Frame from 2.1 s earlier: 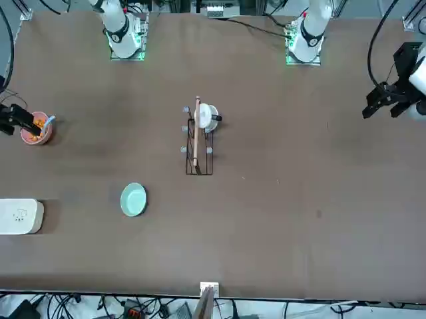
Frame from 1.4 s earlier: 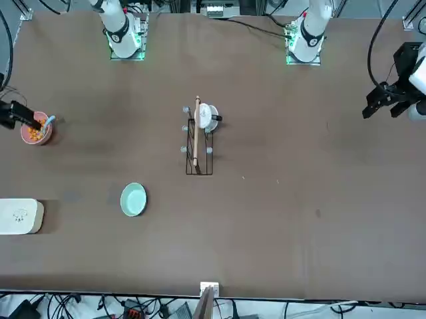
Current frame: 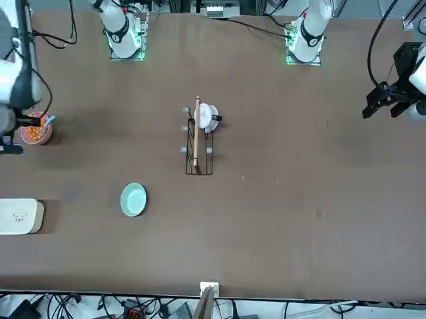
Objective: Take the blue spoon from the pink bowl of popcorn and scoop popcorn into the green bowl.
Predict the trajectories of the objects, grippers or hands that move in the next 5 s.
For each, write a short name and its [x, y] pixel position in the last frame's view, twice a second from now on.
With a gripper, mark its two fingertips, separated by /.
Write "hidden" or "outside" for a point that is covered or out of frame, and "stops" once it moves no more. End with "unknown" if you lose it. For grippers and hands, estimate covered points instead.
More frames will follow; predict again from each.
blue spoon: [47, 125] hidden hidden [47, 125] [46, 125] [46, 125] [45, 126] [45, 126] [45, 126] [40, 125] [30, 123]
small portion of orange popcorn: [39, 132] hidden hidden [39, 132] [39, 132] [39, 132] [39, 132] [39, 132] [39, 132] [34, 131] [26, 129]
left gripper: [46, 118]/[41, 124] [57, 119]/[51, 126] [30, 113]/[32, 119] [37, 115]/[40, 121] [38, 114]/[42, 120] [41, 115]/[45, 119] [44, 115]/[48, 119] [45, 116]/[49, 119] [45, 117]/[48, 120] [40, 116]/[44, 119] [32, 113]/[35, 116]

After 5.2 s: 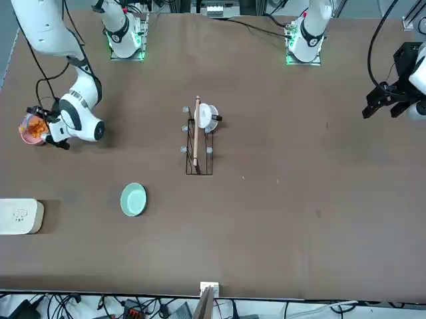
blue spoon: [25, 122] [29, 128] [45, 139] [74, 152] [103, 163] [118, 172] [129, 183] [133, 188] [134, 195] hidden hidden
small portion of orange popcorn: [22, 128] [25, 134] [41, 146] [71, 159] [101, 170] [114, 180] [127, 192] [130, 195] [131, 205] [132, 209] [132, 209]
left gripper: [28, 112]/[31, 115] [32, 116]/[35, 120] [49, 127]/[52, 130] [77, 138]/[81, 141] [106, 148]/[110, 151] [120, 155]/[124, 157] [131, 165]/[136, 168] [134, 173]/[138, 175] [133, 181]/[137, 183] [122, 177]/[126, 178] [90, 158]/[94, 160]

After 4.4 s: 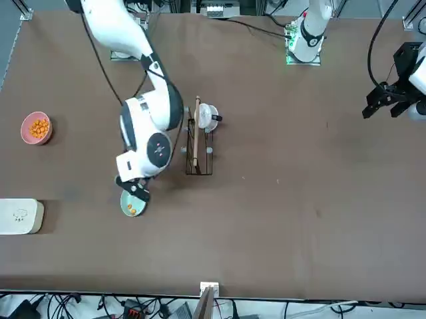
left gripper: [130, 181]/[134, 183] [98, 163]/[102, 165] [65, 144]/[69, 147] [47, 133]/[50, 136] [41, 130]/[45, 133] [42, 130]/[45, 133] [49, 132]/[52, 135] [54, 131]/[54, 140] [42, 124]/[50, 145] [31, 116]/[44, 144] [40, 114]/[35, 129]

